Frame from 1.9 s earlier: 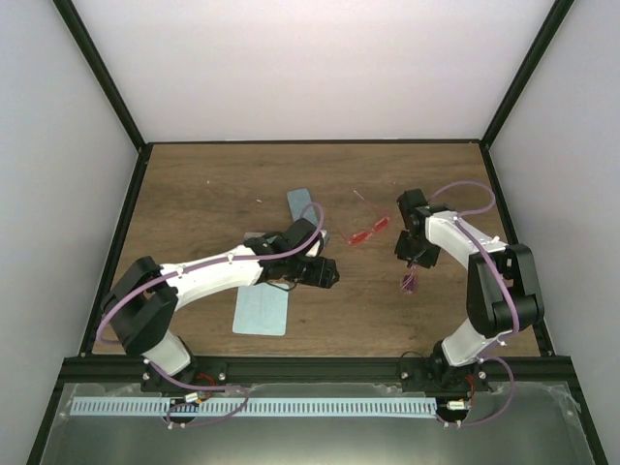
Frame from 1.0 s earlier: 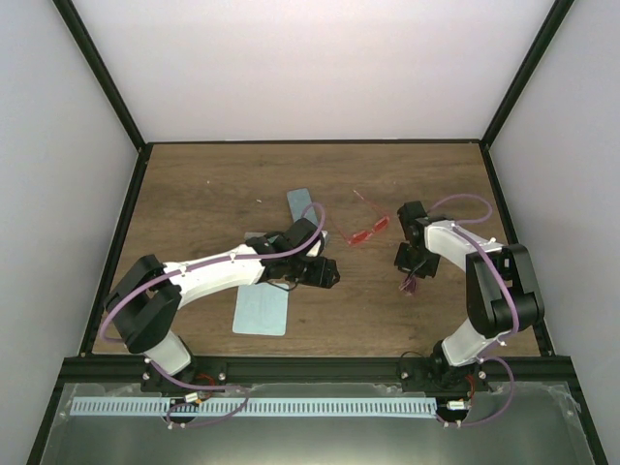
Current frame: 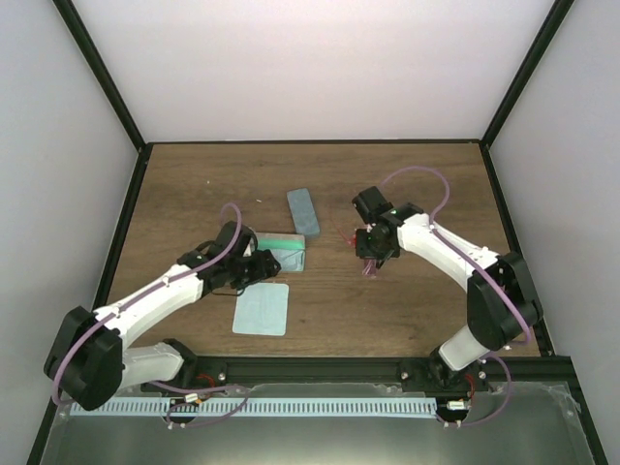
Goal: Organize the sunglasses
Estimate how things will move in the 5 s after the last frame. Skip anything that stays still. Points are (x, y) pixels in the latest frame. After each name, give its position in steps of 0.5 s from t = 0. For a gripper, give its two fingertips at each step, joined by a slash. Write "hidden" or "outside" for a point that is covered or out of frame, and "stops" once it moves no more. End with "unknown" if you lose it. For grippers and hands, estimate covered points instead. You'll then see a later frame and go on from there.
pink sunglasses: (370, 258) (345, 247) (338, 249) (338, 249) (344, 245) (359, 241) (375, 251) (360, 250) (343, 249) (336, 257) (335, 265)
taupe glasses case: (274, 252) (275, 251) (275, 250) (276, 251) (288, 253) (315, 259) (336, 259) stops
left gripper: (278, 272)/(277, 262) (259, 266)/(258, 256) (249, 253)/(253, 247) (250, 257)/(254, 253) (261, 259)/(266, 254) (289, 257)/(294, 251) (317, 250)/(322, 245) (303, 252)/(309, 243) (289, 254)/(294, 242) (276, 265)/(282, 249) (272, 271)/(278, 254)
right gripper: (365, 256)/(375, 257) (341, 248)/(351, 247) (335, 251)/(345, 249) (335, 251)/(345, 249) (341, 247)/(350, 245) (356, 245)/(366, 243) (372, 254)/(382, 252) (357, 255)/(367, 252) (341, 255)/(350, 250) (332, 260)/(340, 255) (329, 266)/(339, 261)

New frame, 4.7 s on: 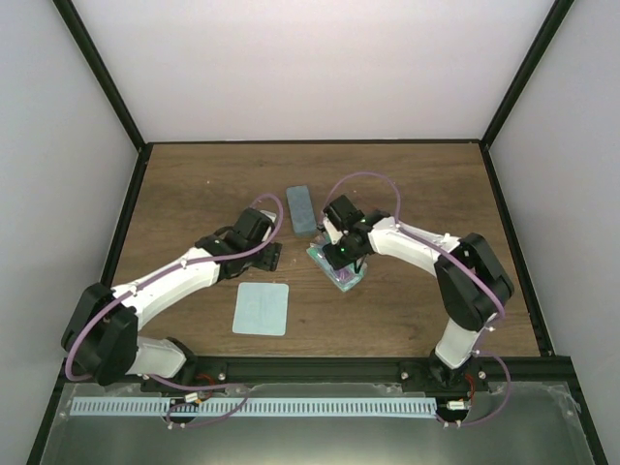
left gripper: (272, 269)/(278, 253) (272, 272)/(278, 256) (270, 276)/(276, 260) (288, 277)/(294, 264) (306, 288)/(311, 277) (316, 287)/(319, 277) (319, 284)/(322, 274) (319, 284)/(322, 274) (319, 284)/(322, 274) (311, 287)/(314, 275) (297, 284)/(298, 267)
right gripper: (329, 264)/(338, 260) (328, 267)/(339, 262) (327, 268)/(340, 262) (328, 249)/(342, 243) (340, 239)/(351, 234) (344, 245)/(353, 241) (342, 252)/(351, 248) (339, 255)/(348, 251) (336, 259)/(345, 255) (339, 266)/(348, 262) (326, 269)/(344, 258)

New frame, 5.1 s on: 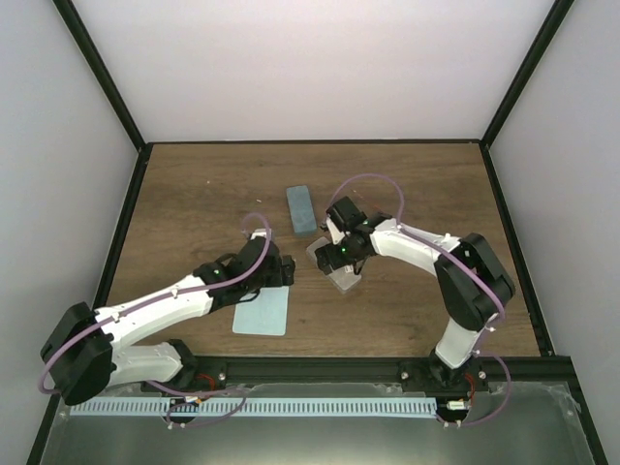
red sunglasses: hidden (368, 221) (378, 220) (395, 218) (400, 216) (400, 216) (400, 216) hidden (400, 216) stops
taupe glasses case: (334, 264) (337, 264) (366, 253) (406, 239) (418, 239) (425, 244) (425, 253) hidden (425, 253) stops
left gripper: (293, 282)/(294, 264) (288, 288)/(288, 269) (286, 277)/(286, 259) (283, 256)/(282, 240) (280, 250)/(279, 233) (277, 239)/(275, 223) (263, 231)/(260, 215) (243, 229)/(237, 213) (236, 230)/(229, 215) (236, 232)/(229, 217) (239, 228)/(233, 214)
right gripper: (322, 269)/(343, 257) (325, 269)/(347, 256) (353, 256)/(377, 248) (392, 239)/(419, 239) (404, 238)/(432, 240) (403, 233)/(431, 235) (385, 210)/(412, 213) (293, 213)/(320, 209) (288, 219)/(317, 213) stops

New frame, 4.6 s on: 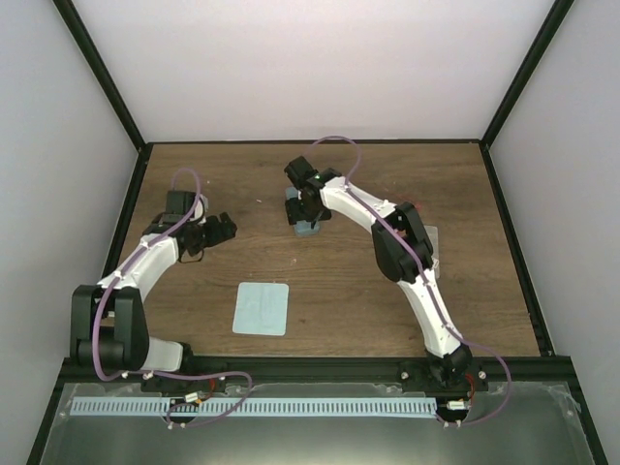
blue-grey glasses case: (302, 211) (299, 207) (296, 204) (294, 200) (291, 196) (288, 193) (285, 189) stops
left gripper: (236, 232)/(229, 218) (240, 226)/(234, 213) (244, 220)/(240, 208) (248, 214)/(245, 203) (252, 208)/(251, 198) (256, 202)/(256, 193) (260, 195)/(262, 187) (264, 189)/(267, 182) (266, 188)/(269, 181) stops
right gripper: (290, 217)/(316, 212) (288, 214)/(313, 209) (287, 211)/(309, 205) (286, 208)/(306, 202) (284, 204)/(303, 198) (283, 201)/(300, 195) (281, 198)/(297, 192) stops

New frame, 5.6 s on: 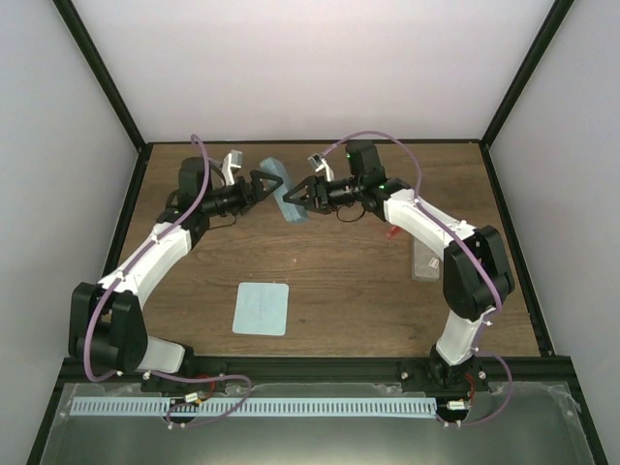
blue-grey glasses case: (285, 190) (285, 189) (287, 190) (288, 191) (290, 193) (290, 194) (292, 209) (296, 233) (296, 244) stops
left gripper: (281, 185)/(283, 179) (279, 190)/(281, 185) (278, 194)/(281, 189) (278, 197)/(280, 192) (277, 204)/(279, 199) (275, 212)/(277, 207) (272, 214)/(274, 208) (270, 228)/(271, 222) (271, 234)/(271, 229) (273, 234)/(274, 229) (275, 232)/(276, 228)
right gripper: (283, 199)/(296, 192) (284, 198)/(296, 191) (286, 198)/(297, 191) (287, 198)/(298, 191) (290, 194)/(300, 189) (293, 192)/(301, 188) (295, 209)/(304, 204) (297, 231)/(306, 226) (298, 241)/(307, 235) (302, 232)/(309, 224) (308, 221)/(315, 212)

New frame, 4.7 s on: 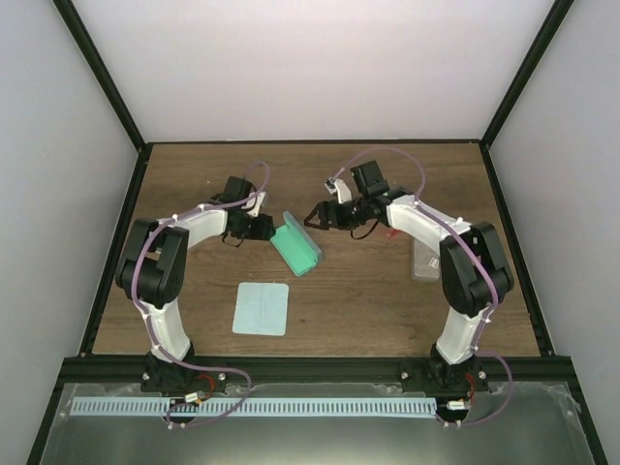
blue-grey glasses case: (296, 244) (297, 245) (301, 242) (307, 226) stops
light blue cleaning cloth: (261, 309) (261, 309) (261, 309) (261, 309) (261, 309) (261, 309) (261, 309) (261, 309) (270, 308) (280, 308) (286, 307)
left gripper: (274, 234)/(275, 230) (277, 232)/(278, 227) (280, 234)/(281, 229) (281, 234)/(282, 228) (283, 239)/(284, 232) (281, 248)/(281, 238) (261, 263)/(258, 249) (250, 272)/(246, 258) (249, 278)/(245, 265) (251, 281)/(248, 269) (253, 282)/(251, 270)
right gripper: (304, 225)/(311, 215) (312, 221)/(318, 211) (318, 224)/(325, 214) (319, 224)/(326, 214) (322, 225)/(329, 215) (315, 244)/(323, 235) (296, 291)/(300, 282) (275, 307)/(278, 298) (285, 311)/(288, 302) (291, 300)/(293, 292) (293, 286)/(294, 278)

